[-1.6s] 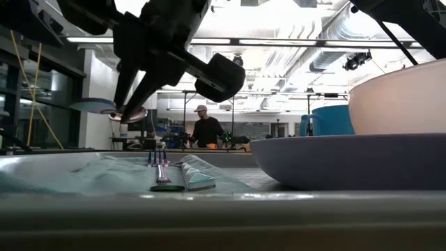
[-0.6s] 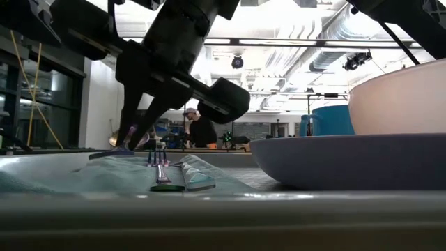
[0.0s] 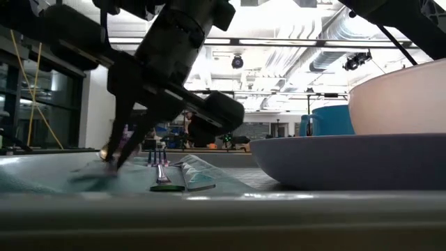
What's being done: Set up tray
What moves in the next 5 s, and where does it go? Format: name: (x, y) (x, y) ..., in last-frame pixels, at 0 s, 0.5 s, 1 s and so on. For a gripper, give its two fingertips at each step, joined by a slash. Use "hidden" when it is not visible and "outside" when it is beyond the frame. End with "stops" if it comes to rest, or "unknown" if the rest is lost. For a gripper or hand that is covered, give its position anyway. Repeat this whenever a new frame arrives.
iridescent spoon: (107, 167) (108, 168) (110, 169) (111, 170) (111, 170) (111, 170) (111, 170) (106, 170) (99, 169) (92, 169) (89, 169)
iridescent fork: (162, 174) (162, 174) (162, 174) (162, 174) (162, 174) (162, 174) (162, 174) (156, 173) (145, 173) (134, 173) (130, 173)
silver knife: (194, 176) (194, 176) (194, 176) (194, 176) (194, 176) (194, 176) (194, 176) (183, 177) (163, 178) (143, 178) (136, 178)
light teal napkin: (138, 178) (138, 178) (138, 178) (138, 178) (138, 178) (138, 178) (138, 178) (133, 178) (124, 178) (115, 178) (111, 178)
purple-grey plate: (362, 162) (362, 162) (362, 162) (362, 162) (362, 162) (364, 162) (365, 162) (363, 162) (358, 163) (353, 164) (350, 164)
pale pink bowl: (410, 109) (410, 109) (410, 109) (410, 109) (410, 109) (410, 109) (411, 109) (408, 107) (404, 104) (399, 100) (396, 101)
robot's left gripper: (62, 47)/(59, 45) (62, 47)/(58, 45) (61, 47)/(58, 45) (57, 46)/(53, 44) (57, 46)/(53, 44) (57, 46)/(53, 44) (55, 46)/(51, 43) stops
robot's right gripper: (109, 159)/(109, 159) (106, 163)/(112, 165) (107, 142)/(118, 147) (179, 118)/(180, 118) (207, 106)/(207, 106) (208, 134)/(208, 134) (216, 179)/(216, 179) (188, 199)/(188, 199) (131, 205)/(131, 205) (22, 233)/(22, 233) (4, 208)/(4, 208)

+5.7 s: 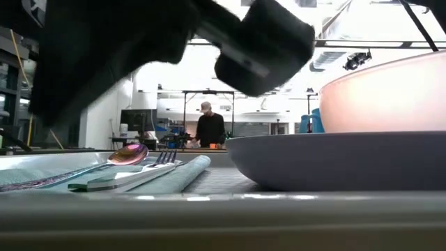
robot's left gripper: (53, 45)/(49, 43) (64, 40)/(60, 38) (73, 34)/(70, 31) outside outside outside outside (122, 5)/(120, 5) (124, 11)/(121, 11) (126, 29)/(123, 29) (123, 81)/(120, 82)
robot's right gripper: (38, 123)/(38, 123) outside outside outside outside outside (362, 2)/(362, 2) (353, 28)/(353, 28) (343, 50)/(343, 50) (344, 70)/(344, 70) (344, 88)/(344, 88)

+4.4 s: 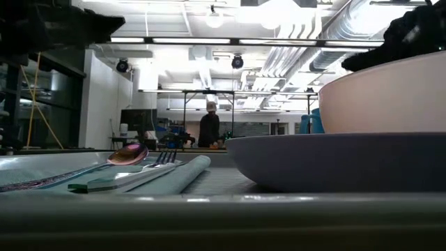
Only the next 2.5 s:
robot's left gripper: (125, 19)/(123, 19) (124, 73)/(121, 73) (118, 92)/(114, 93) (97, 122)/(93, 123) stops
robot's right gripper: (342, 65)/(342, 65) (344, 83)/(344, 83) (342, 99)/(342, 99) stops

